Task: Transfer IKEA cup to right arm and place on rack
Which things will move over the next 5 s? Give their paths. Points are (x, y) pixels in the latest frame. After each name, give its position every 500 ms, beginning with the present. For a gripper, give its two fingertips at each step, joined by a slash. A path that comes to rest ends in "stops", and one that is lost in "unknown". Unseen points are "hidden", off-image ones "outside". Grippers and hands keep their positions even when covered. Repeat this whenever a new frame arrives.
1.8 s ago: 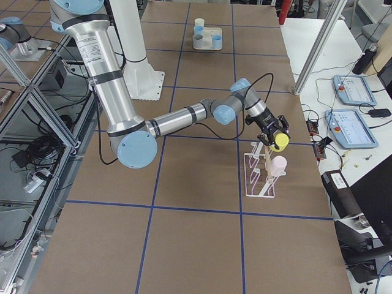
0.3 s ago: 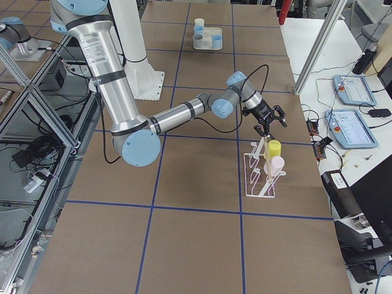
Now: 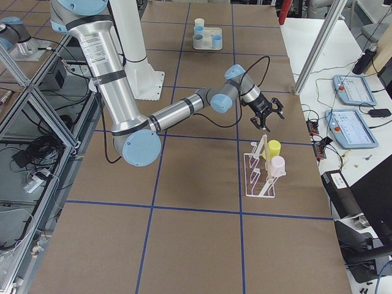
robot's left gripper: outside outside (224, 7)/(220, 11) (221, 23)/(218, 27) (221, 30)/(220, 35) (220, 35)/(219, 37) (219, 36)/(219, 37) (219, 36)/(218, 37) (219, 35)/(219, 35) (219, 29)/(219, 29) (216, 29)/(216, 29)
robot's right gripper: (266, 127)/(280, 116) (242, 102)/(258, 99) (219, 79)/(233, 82) (205, 66)/(218, 72) (201, 63)/(214, 68) (200, 63)/(214, 68) (200, 64)/(214, 69) (201, 64)/(214, 69) (200, 64)/(213, 69) (197, 63)/(210, 68) (192, 59)/(206, 63)

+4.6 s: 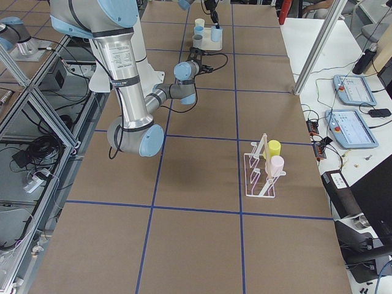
light blue cup: (216, 34) (211, 37) (206, 39) (201, 42) (200, 44) (199, 47) (200, 47) (202, 47) (206, 48) (229, 70) (253, 92)
robot's left gripper: (218, 29)/(218, 29) (216, 29)/(216, 28) (207, 34)/(207, 34) (202, 41)/(202, 41) (201, 45)/(201, 45) (200, 46)/(200, 46) (200, 46)/(200, 46) (199, 46)/(199, 45) (202, 43)/(201, 39) (212, 30)/(209, 30) (220, 7)/(215, 12)
robot's right gripper: (196, 63)/(210, 67) (192, 59)/(205, 63) (190, 57)/(204, 60) (190, 55)/(204, 58) (191, 53)/(205, 56) (191, 52)/(205, 55) (193, 52)/(204, 54) (194, 52)/(204, 54) (199, 54)/(210, 56) (220, 68)/(230, 69) (245, 95)/(256, 94)

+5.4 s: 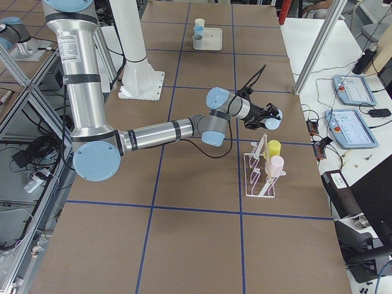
light blue cup: (273, 119) (285, 138) (296, 157) (294, 164) (291, 168) (287, 171) (285, 173) (285, 173) (284, 173) (283, 174) (281, 177)
robot's right gripper: (267, 126)/(279, 118) (284, 150)/(295, 137) (295, 164)/(303, 150) (291, 175)/(299, 162) (288, 179)/(295, 166) (285, 180)/(292, 166) (284, 179)/(291, 166) (283, 179)/(290, 166) (284, 179)/(291, 166) (283, 180)/(290, 165) (283, 177)/(291, 161)

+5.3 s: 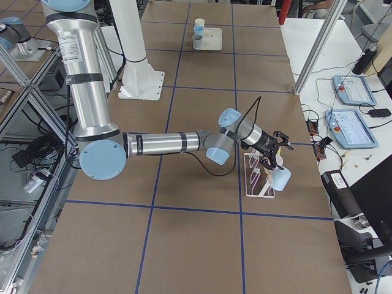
cream white cup: (199, 25) (199, 25) (199, 25) (199, 25) (199, 25) (199, 25) (199, 25) (199, 25) (199, 25) (200, 25) (205, 20)
robot's left gripper: outside/(217, 3) outside/(217, 3) outside/(217, 4) (216, 1)/(211, 7) (209, 3)/(205, 8) (205, 9)/(201, 14) (204, 13)/(200, 18) (204, 17)/(201, 21) (203, 20)/(202, 21) (202, 20)/(202, 20) (205, 16)/(205, 17)
robot's right gripper: (283, 168)/(292, 150) (269, 148)/(283, 133) (249, 124)/(266, 121) (231, 106)/(248, 112) (223, 104)/(238, 112) (222, 105)/(237, 113) (221, 106)/(236, 114) (221, 106)/(236, 114) (221, 106)/(236, 114) (221, 106)/(236, 113) (221, 101)/(237, 109)

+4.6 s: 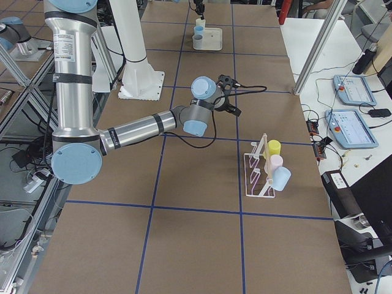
cream white cup: (200, 24) (206, 19) (213, 13) (217, 10) (211, 21) (208, 31) (207, 39) (205, 46) stops
robot's left gripper: (203, 20)/(202, 20) (206, 15)/(206, 15) (215, 7)/(215, 7) (220, 3)/(220, 3) (213, 16)/(213, 16) (208, 32)/(208, 32) (206, 39)/(206, 39) (206, 44)/(206, 44) (204, 46)/(204, 46) stops
robot's right gripper: (221, 105)/(237, 113) (221, 100)/(236, 107) (215, 93)/(231, 98) (209, 79)/(225, 83) (202, 67)/(217, 70) (199, 63)/(213, 66) (197, 59)/(212, 62) (197, 57)/(212, 59) (197, 55)/(212, 57) (197, 55)/(212, 57) (199, 57)/(210, 59)

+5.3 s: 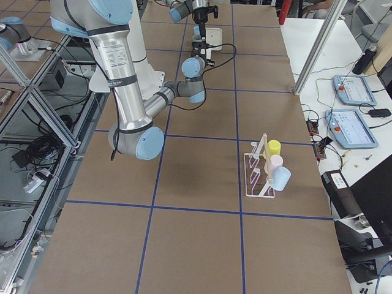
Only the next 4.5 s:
cream white cup: (205, 49) (206, 50) (222, 69) (241, 90) (260, 112) (262, 128) (262, 141) (260, 144) (258, 148) (256, 151)
robot's left gripper: (204, 46)/(204, 46) (208, 44)/(208, 40) (212, 40)/(211, 39) (217, 20)/(214, 24) (225, 1)/(219, 7) outside stops
robot's right gripper: (200, 59)/(210, 60) (200, 59)/(211, 61) (216, 66)/(227, 69) (237, 85)/(249, 86) (257, 116)/(270, 112) (267, 141)/(279, 131) (261, 151)/(272, 139) (259, 153)/(268, 141) (259, 155)/(267, 143) (259, 157)/(267, 145)

